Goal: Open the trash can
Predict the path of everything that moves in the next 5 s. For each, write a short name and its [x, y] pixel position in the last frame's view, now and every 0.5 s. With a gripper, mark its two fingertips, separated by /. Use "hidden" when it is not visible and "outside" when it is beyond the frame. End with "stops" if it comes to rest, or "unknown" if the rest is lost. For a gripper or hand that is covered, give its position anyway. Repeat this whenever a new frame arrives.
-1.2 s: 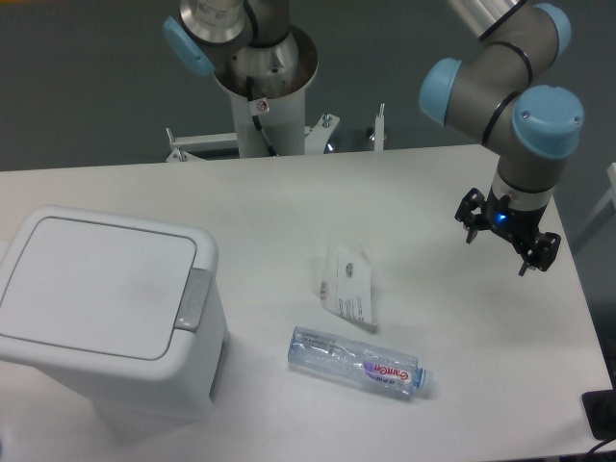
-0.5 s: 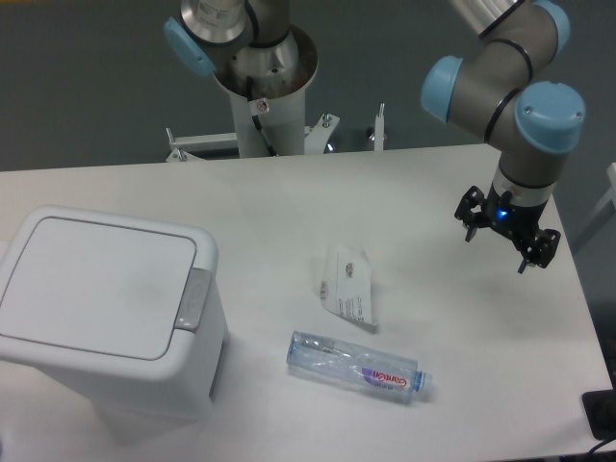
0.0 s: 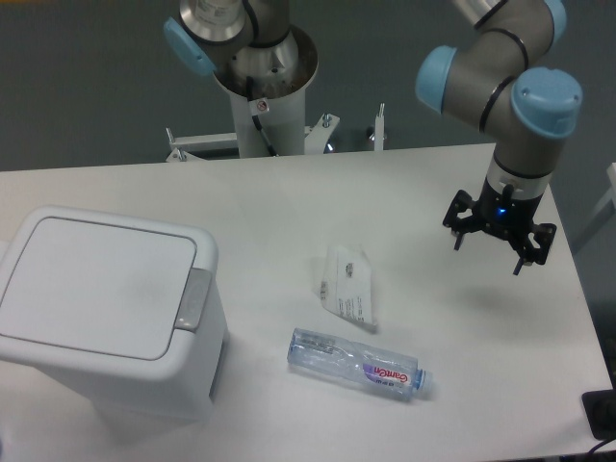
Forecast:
white trash can lid: [96, 287] [96, 287] [96, 287] [96, 287] [96, 287] [62, 267] [20, 245] [10, 246] stops
gripper: [516, 268]/[461, 246] [453, 311]/[389, 298] [373, 339]/[303, 323] [293, 331]/[220, 309] [268, 330]/[195, 306] [266, 330]/[194, 308] [267, 331]/[195, 309] [281, 328]/[208, 306] [408, 312]/[336, 301] [497, 302]/[430, 291] [517, 283]/[458, 263]

